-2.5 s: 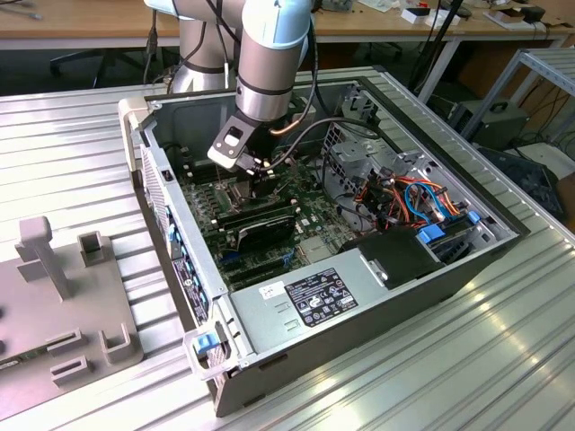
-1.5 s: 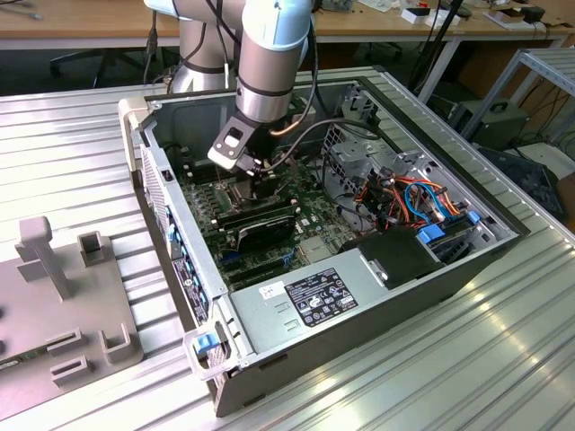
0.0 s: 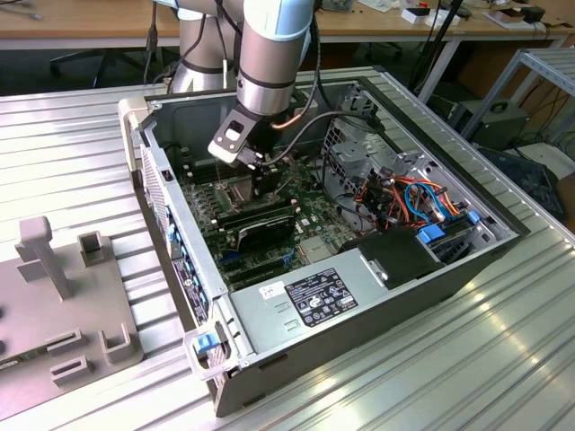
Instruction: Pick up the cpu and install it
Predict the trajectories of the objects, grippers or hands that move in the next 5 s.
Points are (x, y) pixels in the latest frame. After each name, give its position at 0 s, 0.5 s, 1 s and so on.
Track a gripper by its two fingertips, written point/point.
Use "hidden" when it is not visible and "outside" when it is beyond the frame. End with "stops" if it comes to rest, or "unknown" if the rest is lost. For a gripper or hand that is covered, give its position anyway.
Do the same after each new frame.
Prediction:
gripper: (257, 197)/(243, 174) (257, 196)/(244, 173) (256, 195)/(244, 175) (252, 191)/(247, 182) (250, 186)/(250, 186) stops

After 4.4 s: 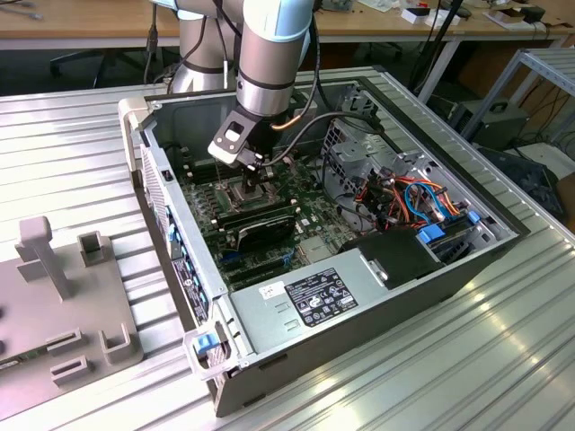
gripper: (250, 188)/(249, 188) (250, 188)/(249, 187) (250, 184)/(250, 184) (251, 179)/(251, 179) (252, 175)/(252, 174) (252, 173)/(252, 173) (252, 173)/(252, 173) (252, 173)/(252, 173) (253, 173)/(253, 172) (253, 173)/(253, 172) (258, 180)/(249, 164)

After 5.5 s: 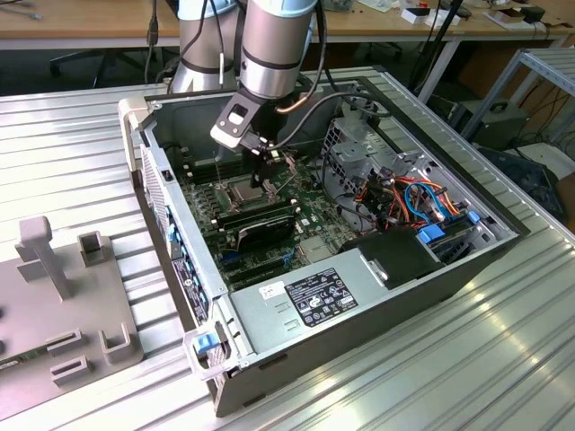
gripper: (257, 184)/(248, 169) (257, 186)/(248, 171) (257, 187)/(248, 171) (257, 187)/(248, 171) (255, 185)/(249, 174) (253, 181)/(251, 177) (252, 180)/(252, 179) (252, 180)/(252, 179) (253, 175)/(253, 174) (254, 170)/(254, 170) (254, 168)/(254, 168)

